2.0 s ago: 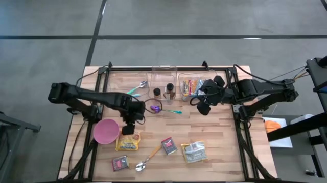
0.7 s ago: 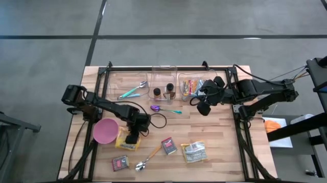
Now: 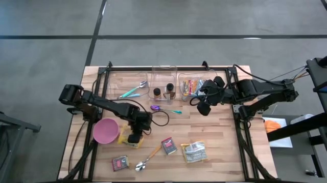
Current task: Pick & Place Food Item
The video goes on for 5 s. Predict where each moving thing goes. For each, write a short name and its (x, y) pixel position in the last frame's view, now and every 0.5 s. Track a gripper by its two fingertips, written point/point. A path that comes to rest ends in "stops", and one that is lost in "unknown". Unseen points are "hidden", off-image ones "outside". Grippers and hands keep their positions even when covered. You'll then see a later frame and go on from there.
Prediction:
yellow snack bag: (131, 136) (136, 130) (153, 111) (162, 99) (163, 97) (163, 98) (163, 98) (164, 99) (165, 100) (165, 100) (171, 93)
robot's left gripper: (141, 136)/(141, 136) (147, 129)/(147, 129) (162, 99)/(162, 99) (163, 86)/(163, 86) (164, 86)/(164, 86) (165, 87)/(165, 87) (166, 88)/(166, 88) (165, 88)/(165, 88) (165, 87)/(166, 91) (164, 84)/(166, 92) (156, 80)/(159, 88)
robot's right gripper: (196, 97)/(200, 91) (196, 97)/(200, 91) (186, 93)/(190, 88) (174, 102)/(178, 97) (170, 98)/(174, 93) (169, 99)/(172, 94) (168, 99)/(171, 95) (169, 98)/(169, 98) (170, 99)/(170, 99) (172, 99)/(172, 99) (178, 94)/(178, 94)

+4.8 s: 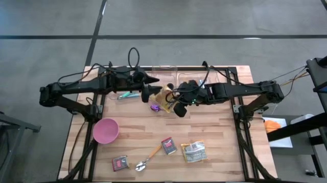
yellow snack bag: (164, 99) (180, 85) (199, 76) (201, 78) (202, 81) (203, 83) stops
robot's left gripper: (160, 80)/(162, 88) (154, 84)/(157, 91) (154, 86)/(157, 93) (154, 86)/(157, 93) (154, 86)/(157, 93) (154, 86)/(157, 93) (154, 86)/(157, 93) (153, 87)/(156, 94) (153, 89)/(156, 96) (152, 93)/(154, 100) (153, 100)/(155, 108)
robot's right gripper: (174, 97)/(174, 97) (189, 84)/(189, 84) (207, 77)/(207, 77) (214, 77)/(214, 77) (213, 78)/(214, 78) (208, 82)/(208, 82) (206, 84)/(206, 84) (202, 88)/(205, 85) (201, 86)/(207, 82) (197, 95)/(201, 90) (193, 99)/(196, 93)

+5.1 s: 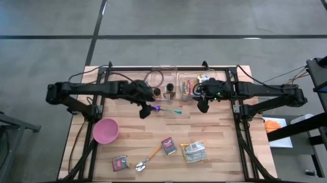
robot's left gripper: (155, 101)/(157, 110) (162, 103)/(162, 112) (164, 108)/(163, 115) (166, 108)/(166, 114) (165, 104)/(166, 110) (155, 97)/(157, 103) (148, 98)/(150, 103) (146, 100)/(148, 105) stops
robot's right gripper: (193, 98)/(196, 92) (194, 97)/(197, 91) (196, 95)/(199, 89) (197, 95)/(200, 90) (194, 103)/(196, 97) (174, 112)/(176, 105) (166, 118)/(169, 112) (164, 115)/(167, 109) (165, 113)/(167, 107) (165, 113)/(167, 109) (167, 114)/(167, 114)

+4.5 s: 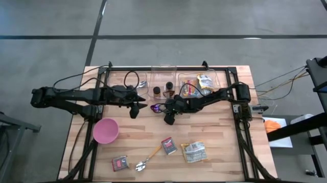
iridescent purple spoon: (165, 110) (165, 112) (165, 114) (166, 115) (169, 110) (166, 98) (162, 88) stops
robot's left gripper: (146, 100)/(147, 106) (146, 100)/(147, 106) (145, 101)/(147, 107) (144, 100)/(146, 105) (145, 102)/(147, 106) (152, 94)/(152, 99) (154, 90)/(153, 98) (159, 83)/(161, 90) (164, 79)/(166, 86) (164, 80)/(165, 84) (164, 82)/(164, 82)
robot's right gripper: (165, 113)/(167, 109) (167, 114)/(167, 114) (166, 119)/(167, 119) (166, 117)/(166, 117) (169, 110)/(169, 109) (164, 97)/(165, 97) (163, 88)/(163, 88) (163, 87)/(163, 87) (163, 86)/(163, 85) (163, 88)/(163, 88) (163, 88)/(163, 88)

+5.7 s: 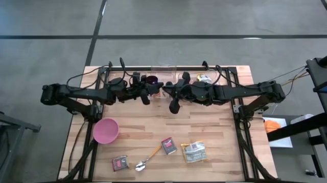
iridescent purple spoon: (161, 86) (156, 83) (140, 79) (121, 75) (120, 78) (123, 83) (126, 88) (129, 89) (130, 91) (130, 94) (128, 96)
robot's left gripper: (163, 82)/(163, 82) (159, 79)/(159, 79) (141, 73)/(141, 73) (129, 73)/(129, 73) (131, 79)/(131, 79) (130, 83)/(130, 83) (127, 90)/(127, 90) (130, 89)/(130, 89) (133, 94)/(133, 94) (132, 94)/(132, 94) (128, 99)/(128, 99)
robot's right gripper: (163, 90)/(163, 89) (161, 96)/(165, 88) (163, 97)/(167, 88) (170, 95)/(175, 86) (181, 91)/(186, 83) (185, 90)/(191, 82) (186, 91)/(191, 84) stops

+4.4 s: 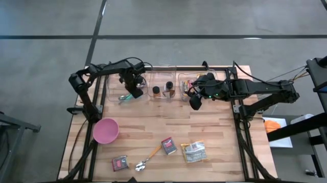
iridescent purple spoon: (130, 94) (129, 95) (127, 97) stops
robot's left gripper: (133, 94)/(133, 94) (128, 98)/(128, 99) (128, 98)/(128, 99) (129, 98)/(129, 98) (129, 98)/(129, 98) (128, 97)/(130, 99) (127, 96)/(131, 101) (128, 90)/(132, 95) (131, 90)/(133, 93) (138, 105)/(138, 109) (142, 115)/(142, 119)
robot's right gripper: (185, 92)/(191, 85) (185, 93)/(191, 85) (185, 93)/(191, 85) (185, 93)/(191, 85) (186, 93)/(191, 85) (186, 93)/(191, 85) (186, 93)/(191, 85) (186, 93)/(192, 85) (186, 93)/(192, 85) (186, 95)/(192, 88) (192, 118)/(194, 109)

